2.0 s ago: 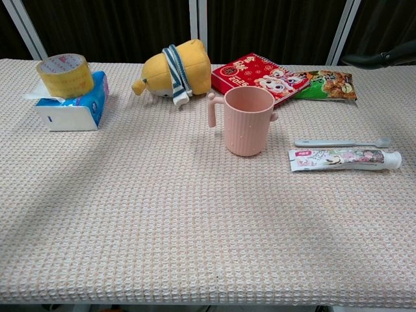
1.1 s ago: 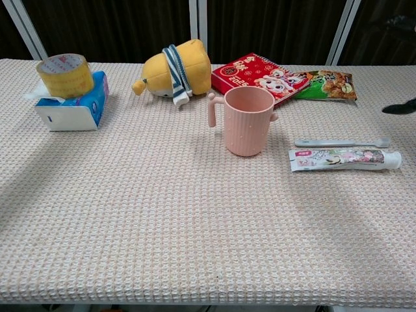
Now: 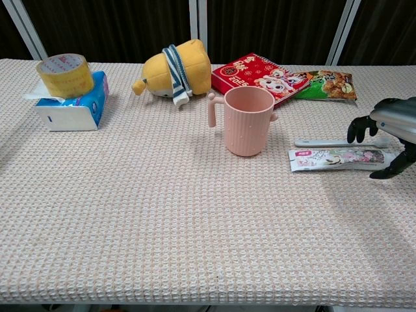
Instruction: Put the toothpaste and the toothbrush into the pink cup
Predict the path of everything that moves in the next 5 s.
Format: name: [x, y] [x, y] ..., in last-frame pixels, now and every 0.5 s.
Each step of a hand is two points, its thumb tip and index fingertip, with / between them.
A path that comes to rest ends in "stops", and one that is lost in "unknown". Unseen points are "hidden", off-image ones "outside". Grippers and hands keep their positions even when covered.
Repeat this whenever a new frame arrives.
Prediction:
white toothpaste tube: [344, 160] [344, 160] [343, 161] [343, 160] [343, 160] [359, 139] [351, 38] [274, 29] [248, 45] [239, 76] [243, 91]
right robot hand: [371, 176]/[350, 141] [334, 179]/[315, 148] [326, 177]/[311, 151] [323, 175]/[311, 150] [317, 166]/[311, 145] [334, 142]/[332, 120] [328, 25]/[333, 3] [265, 4]/[269, 1] [237, 21]/[246, 10] [225, 61]/[233, 45] [229, 79]/[236, 62]

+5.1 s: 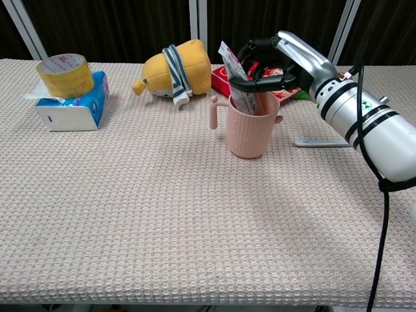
right robot hand: [230, 81]/[237, 64] [231, 89]/[238, 71] [234, 93]/[241, 73] [238, 94]/[245, 72] [240, 98]/[244, 69] [249, 92]/[250, 54] [296, 101]/[287, 52] [353, 126]/[333, 77] [352, 158]/[339, 133] [333, 151]/[325, 132] [341, 149]/[336, 135]

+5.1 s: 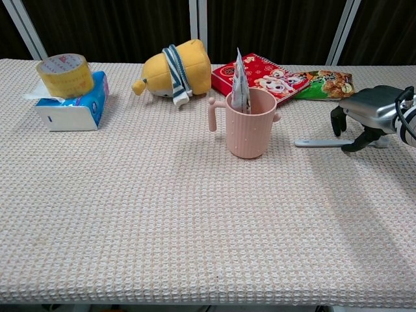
pale blue toothbrush: [342, 143] [341, 142] [339, 139] [346, 80] [345, 39] [304, 45] [285, 51] [278, 58] [268, 80] [261, 98] [261, 98]
right robot hand: [343, 148]/[338, 135] [341, 148]/[338, 138] [338, 144]/[337, 135] [346, 86]/[348, 75] [356, 35]/[348, 26] [312, 36]/[303, 29] [293, 43]/[284, 37] [287, 49]/[274, 43] [287, 47]/[249, 37] [287, 43]/[227, 29] outside

